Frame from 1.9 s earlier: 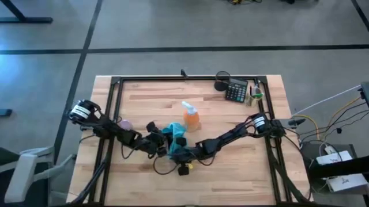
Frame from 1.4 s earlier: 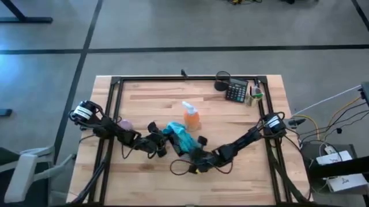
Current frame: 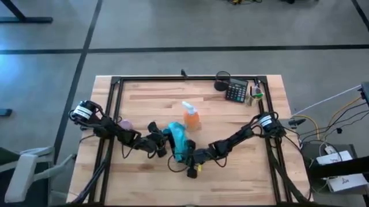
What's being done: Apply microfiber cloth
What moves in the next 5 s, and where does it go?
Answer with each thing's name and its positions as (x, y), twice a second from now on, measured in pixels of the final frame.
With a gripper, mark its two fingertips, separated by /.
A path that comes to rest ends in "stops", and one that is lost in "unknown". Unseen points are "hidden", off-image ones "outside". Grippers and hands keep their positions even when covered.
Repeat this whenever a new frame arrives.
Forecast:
teal microfiber cloth: (176, 139) (175, 135) (176, 129) (176, 137) (176, 136) (175, 135) (174, 131) (172, 128) stops
orange spray bottle: (191, 118) (191, 118) (194, 107) stops
left gripper: (173, 139)/(172, 143) (173, 139)/(172, 143) (173, 139)/(172, 143) (173, 139)/(172, 143) (173, 139)/(172, 143) (172, 139)/(171, 143) (172, 139)/(171, 144) (170, 140)/(169, 144) (164, 141)/(164, 144) (166, 142)/(166, 145) (168, 143)/(168, 146)
right gripper: (178, 152)/(178, 155) (175, 144)/(175, 147) (172, 133)/(172, 136) (176, 143)/(176, 146) (176, 142)/(177, 145) (176, 141)/(177, 144) (174, 134)/(175, 137) (171, 129)/(172, 132) (168, 136)/(169, 139) stops

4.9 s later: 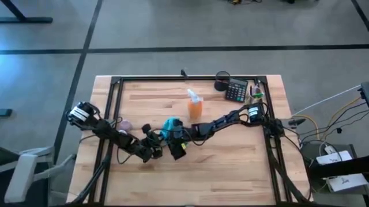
black smartphone: (175, 147) (177, 151) (179, 154) (181, 156) (182, 155) (184, 154) (183, 150) (182, 144) (184, 145) (180, 146) (180, 150)
left gripper: (168, 143)/(168, 146) (167, 142)/(167, 145) (166, 141)/(166, 145) (165, 142)/(166, 145) (167, 144)/(167, 147) (167, 142)/(167, 145) (169, 142)/(169, 145) (173, 137)/(172, 141) (173, 126)/(172, 129) stops
right gripper: (167, 134)/(168, 137) (167, 136)/(168, 139) (167, 138)/(168, 141) (167, 140)/(169, 142) (168, 139)/(169, 142) (169, 141)/(170, 144) (168, 139)/(169, 142) (168, 134)/(169, 137) (169, 136)/(170, 138) (172, 133)/(174, 135) (173, 127)/(174, 129)

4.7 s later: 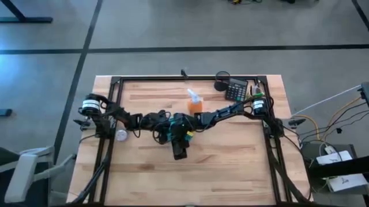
orange spray bottle: (195, 106) (195, 106) (198, 106) (201, 106) (205, 107) stops
left gripper: (175, 126)/(174, 130) (171, 125)/(170, 128) (166, 120)/(165, 125) (166, 117)/(166, 121) (167, 113)/(167, 117) (165, 120)/(164, 125) (167, 137)/(164, 141) (170, 137)/(167, 140) (168, 137)/(166, 140) stops
right gripper: (174, 131)/(175, 133) (173, 125)/(174, 128) (173, 125)/(175, 127) (174, 124)/(175, 126) (174, 123)/(176, 125) (171, 120)/(172, 122) (172, 128)/(174, 131) (172, 138)/(175, 142) (172, 143)/(176, 147) (171, 143)/(177, 149) (169, 139)/(176, 146)

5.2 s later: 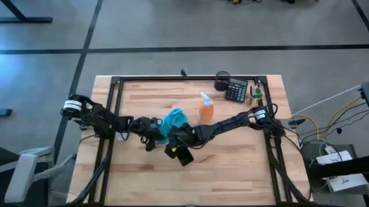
black smartphone: (182, 152) (182, 152) (182, 152) (182, 152) (183, 150) (184, 148) (187, 145) (191, 141) (205, 133) stops
left gripper: (165, 137)/(164, 140) (166, 137)/(164, 140) (166, 137)/(164, 140) (166, 137)/(164, 140) (167, 137)/(165, 140) (167, 137)/(165, 140) (167, 137)/(165, 140) (167, 136)/(165, 139) (170, 137)/(168, 140) (171, 138)/(170, 141) (173, 142)/(172, 145)
right gripper: (168, 137)/(175, 144) (170, 141)/(178, 145) (172, 145)/(182, 145) (174, 148)/(186, 146) (174, 146)/(186, 143) (175, 143)/(186, 141) (178, 141)/(189, 139) (182, 138)/(193, 135) (174, 131)/(178, 138) (174, 133)/(177, 138) (186, 133)/(187, 138)

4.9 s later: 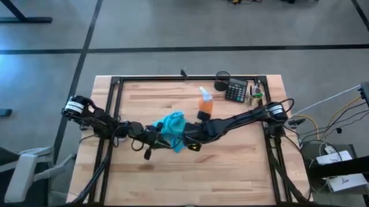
teal microfiber cloth: (171, 130) (174, 127) (177, 124) stops
orange spray bottle: (205, 104) (204, 103) (202, 102) (201, 100) stops
left gripper: (171, 145)/(170, 148) (180, 129)/(178, 134) (188, 113)/(186, 119) (183, 108)/(181, 112) (175, 105)/(174, 107) (159, 107)/(159, 108) (153, 108)/(153, 109) (148, 108)/(148, 109) (144, 108)/(144, 110) (146, 110)/(146, 112) (147, 112)/(147, 113)
right gripper: (184, 134)/(186, 139) (193, 130)/(195, 135) (201, 126)/(204, 131) (204, 128)/(205, 131) (208, 128)/(209, 131) (221, 124)/(221, 126) (230, 122)/(230, 124) (235, 122)/(235, 124) (232, 126)/(232, 128) stops

